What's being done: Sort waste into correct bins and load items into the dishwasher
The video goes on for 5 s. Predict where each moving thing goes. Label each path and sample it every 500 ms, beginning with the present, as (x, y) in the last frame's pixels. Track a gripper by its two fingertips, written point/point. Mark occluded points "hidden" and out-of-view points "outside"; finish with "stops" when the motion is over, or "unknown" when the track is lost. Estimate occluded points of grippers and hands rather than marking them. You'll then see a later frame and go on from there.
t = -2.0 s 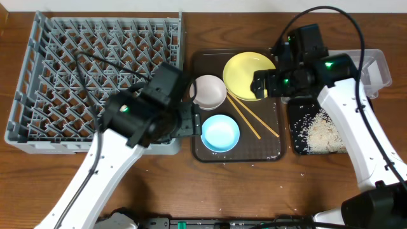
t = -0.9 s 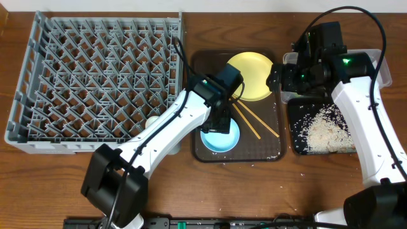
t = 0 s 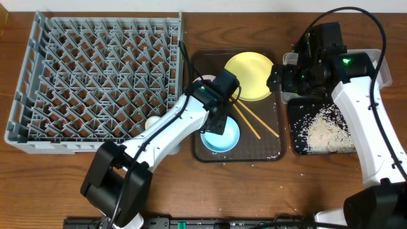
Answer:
light blue bowl: (220, 133) (220, 133) (220, 133) (220, 133) (220, 133) (217, 127) (213, 122) (167, 86) (138, 67) (132, 58) (135, 47)
robot's left gripper: (200, 124)/(216, 127) (198, 125)/(211, 128) (197, 127)/(208, 129) (200, 129)/(208, 130) (198, 134)/(205, 135) (198, 138)/(199, 138) (191, 120)/(192, 120) (144, 91)/(146, 91) (119, 72)/(120, 72) (124, 58)/(125, 57) (132, 49)/(132, 48)

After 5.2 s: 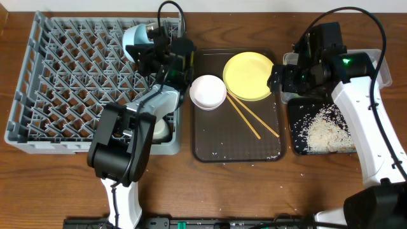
light blue bowl: (136, 43) (126, 39) (123, 36) (124, 36) (126, 36) (122, 35) (121, 34) (132, 37) (147, 39) (151, 46) (153, 52)
robot's left gripper: (126, 48)/(127, 47) (115, 44)/(115, 44) (113, 39)/(113, 39) (113, 39)/(114, 39) (114, 41)/(115, 41) (106, 36)/(107, 35) (111, 40)/(112, 40) (124, 42)/(125, 42) (127, 45)/(138, 45) (129, 50)/(139, 50) (129, 51)/(138, 51)

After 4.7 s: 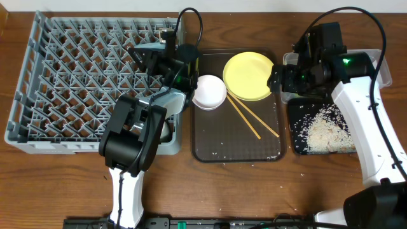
pale pink bowl: (208, 92) (208, 92) (208, 92) (208, 92) (208, 92) (211, 93) (214, 94) (218, 94) (221, 88) (202, 82) (168, 77)
robot's left gripper: (129, 50)/(138, 51) (129, 48)/(139, 47) (161, 40)/(176, 38) (180, 57)/(196, 59) (180, 73)/(201, 71) (200, 102)/(210, 99) (200, 110)/(208, 105) (204, 107)/(205, 106) (205, 97)/(206, 96) (171, 82)/(172, 82) (121, 69)/(122, 69)

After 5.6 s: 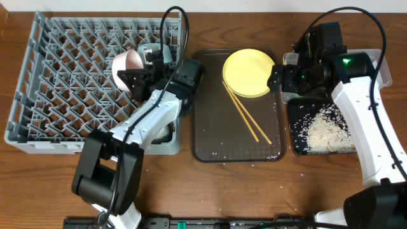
pale pink bowl: (128, 70) (132, 74) (136, 78) (140, 83) (145, 84) (147, 84) (150, 86) stops
robot's left gripper: (118, 73)/(119, 72) (113, 75)/(114, 75) (117, 77)/(117, 77) (132, 83)/(140, 83) (139, 87)/(160, 86) (164, 81)/(189, 75) (208, 82)/(225, 75) (219, 79)/(234, 73) (216, 73)/(231, 71) (219, 77)/(230, 76) (217, 77)/(225, 77)

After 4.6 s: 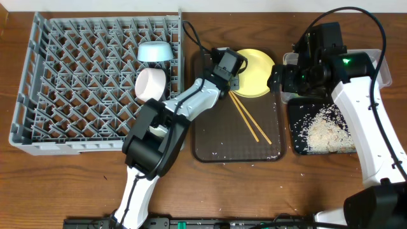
yellow plate: (249, 73) (248, 74) (242, 76) (243, 75) (246, 74) (246, 72) (245, 70) (234, 60) (185, 41) (124, 33) (104, 36)
robot's left gripper: (219, 77)/(230, 76) (215, 79)/(223, 78) (207, 81)/(215, 78) (216, 80)/(223, 77) (221, 81)/(222, 81) (222, 81)/(223, 81) (217, 83)/(218, 83) (213, 61)/(214, 60) (144, 47)/(145, 46) (83, 47)/(85, 47) (73, 46)/(74, 45)

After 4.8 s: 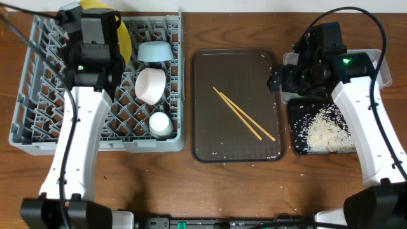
yellow plate: (106, 33) (101, 39) (99, 43) hidden hidden (113, 64) stops
robot's left gripper: (71, 45)/(73, 44) (73, 47)/(74, 46) (76, 46)/(77, 46) (73, 48)/(87, 48) (64, 43)/(89, 39) (87, 52)/(118, 47) (184, 85)/(207, 77) (221, 110)/(237, 105) (224, 116)/(238, 109) (230, 118)/(239, 114) (233, 121)/(237, 118)

